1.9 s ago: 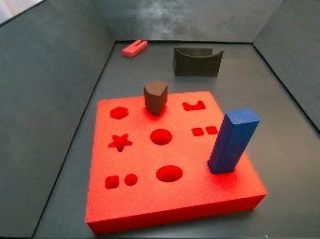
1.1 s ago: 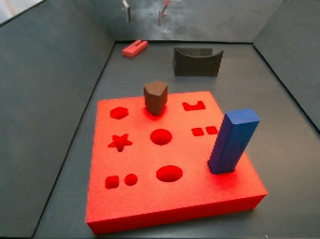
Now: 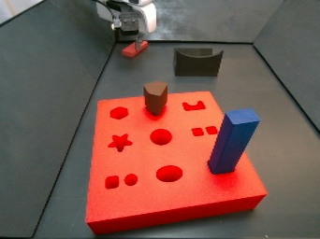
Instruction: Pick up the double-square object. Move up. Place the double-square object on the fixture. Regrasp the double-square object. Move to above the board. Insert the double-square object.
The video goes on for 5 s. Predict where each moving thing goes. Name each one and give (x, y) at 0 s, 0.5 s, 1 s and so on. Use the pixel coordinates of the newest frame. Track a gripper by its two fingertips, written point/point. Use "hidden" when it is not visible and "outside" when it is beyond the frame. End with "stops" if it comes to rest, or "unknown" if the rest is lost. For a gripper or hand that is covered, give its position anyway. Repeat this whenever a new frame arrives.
red double-square peg: (135, 48) (138, 49) (139, 49) (138, 49) (137, 47) (137, 36) (137, 24) (137, 14) (137, 4) (147, 0) (165, 0)
gripper: (138, 49)/(119, 42) (146, 57)/(128, 48) (140, 54)/(132, 50) (139, 55)/(131, 51) (138, 52)/(130, 49) (138, 40)/(129, 36) (138, 26)/(129, 23) (136, 7)/(127, 4) outside outside outside/(157, 0)

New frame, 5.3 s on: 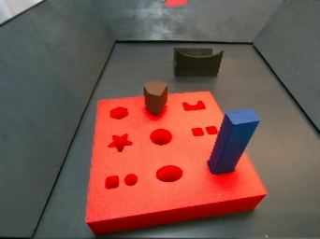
red double-square peg: (177, 1) (186, 3) (196, 6) (201, 11) (199, 36) (198, 50) (198, 59) stops
gripper: (186, 0)/(168, 2) (195, 5)/(179, 7) (206, 6)/(190, 7) (212, 9)/(196, 10) (208, 36)/(194, 36) (207, 55)/(194, 55) (215, 56)/(186, 56) (220, 35)/(189, 35) (225, 14)/(191, 14) (231, 2)/outside (230, 2)/outside

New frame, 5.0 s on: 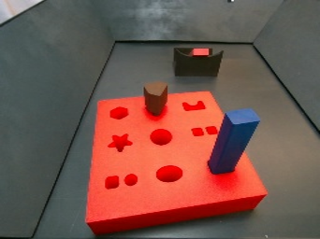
red double-square peg: (198, 59) (198, 59) (198, 59) (198, 59) (198, 59) (198, 59) (198, 59) (198, 59) (196, 50) (193, 37) hidden
gripper: (230, 2)/outside (227, 2)/outside outside outside outside (217, 13)/(184, 12) (213, 36)/(182, 36) (211, 52)/(182, 53) (202, 49)/(189, 48) (198, 28)/(184, 26) (196, 3)/(181, 2)

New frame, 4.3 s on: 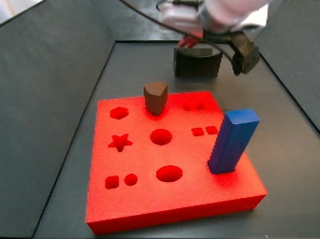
red double-square peg: (193, 37) hidden hidden hidden hidden hidden hidden hidden (180, 16) (211, 42) (231, 71)
gripper: (199, 38)/(186, 37) (197, 14)/(182, 13) outside outside outside outside outside outside outside (229, 44)/(200, 43) (245, 66)/(219, 66)

